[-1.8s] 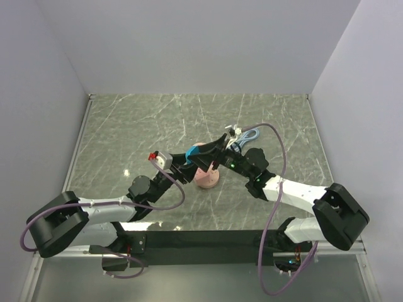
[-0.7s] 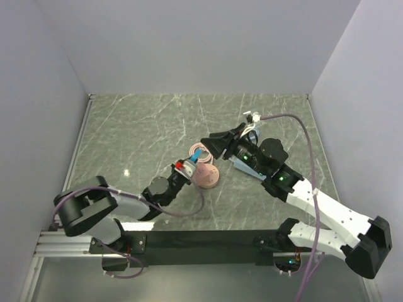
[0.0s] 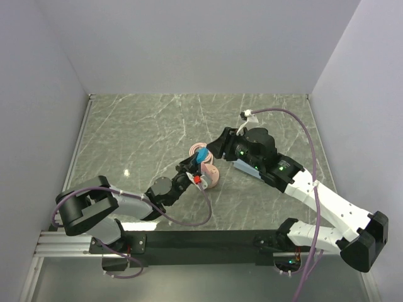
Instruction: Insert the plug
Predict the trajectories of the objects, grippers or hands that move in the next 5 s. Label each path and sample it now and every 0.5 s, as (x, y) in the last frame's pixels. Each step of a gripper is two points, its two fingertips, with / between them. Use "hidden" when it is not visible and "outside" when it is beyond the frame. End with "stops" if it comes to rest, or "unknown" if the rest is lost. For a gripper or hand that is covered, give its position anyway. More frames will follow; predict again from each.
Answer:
blue plug adapter: (201, 155) (202, 153) (201, 153) (201, 152) (209, 138) (219, 143) (222, 159) (217, 167) (215, 167) stops
robot's left gripper: (199, 153)/(201, 156) (201, 150)/(203, 153) (199, 151)/(201, 154) (197, 142)/(208, 155) (183, 130)/(204, 147) (187, 145)/(202, 164) (197, 163)/(205, 183) (199, 166)/(208, 184) (201, 163)/(210, 181) stops
robot's right gripper: (207, 145)/(218, 145) (202, 151)/(211, 152) (201, 152)/(206, 153) (203, 149)/(203, 149) (216, 130)/(217, 131) (224, 139)/(225, 139) (224, 157)/(226, 157) (218, 165)/(220, 164) (214, 164)/(216, 164) stops

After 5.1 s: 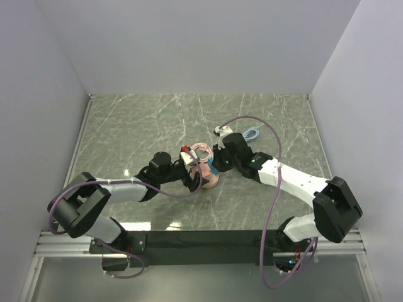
robot's right gripper: (213, 164)/(215, 163) (213, 164)/(215, 163) (211, 165)/(213, 164) (209, 165)/(211, 164) (207, 165)/(209, 164) (205, 165)/(207, 164) (206, 164)/(208, 164) (206, 164)/(208, 164) (207, 165)/(209, 165) (208, 169)/(210, 169) (208, 170)/(210, 170)

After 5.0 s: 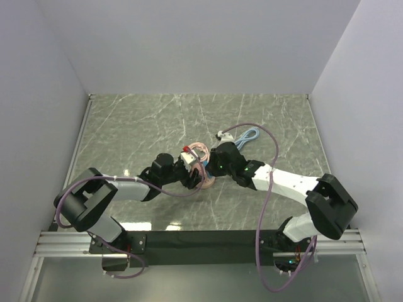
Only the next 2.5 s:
robot's left gripper: (197, 167)/(204, 178) (197, 168)/(204, 178) (192, 164)/(204, 180) (170, 142)/(186, 152) (127, 129)/(145, 125) (121, 129)/(140, 124)
robot's right gripper: (208, 170)/(210, 169) (206, 170)/(211, 170) (216, 177)/(225, 176) (230, 148)/(241, 149) (265, 130)/(275, 134) (270, 130)/(280, 133)

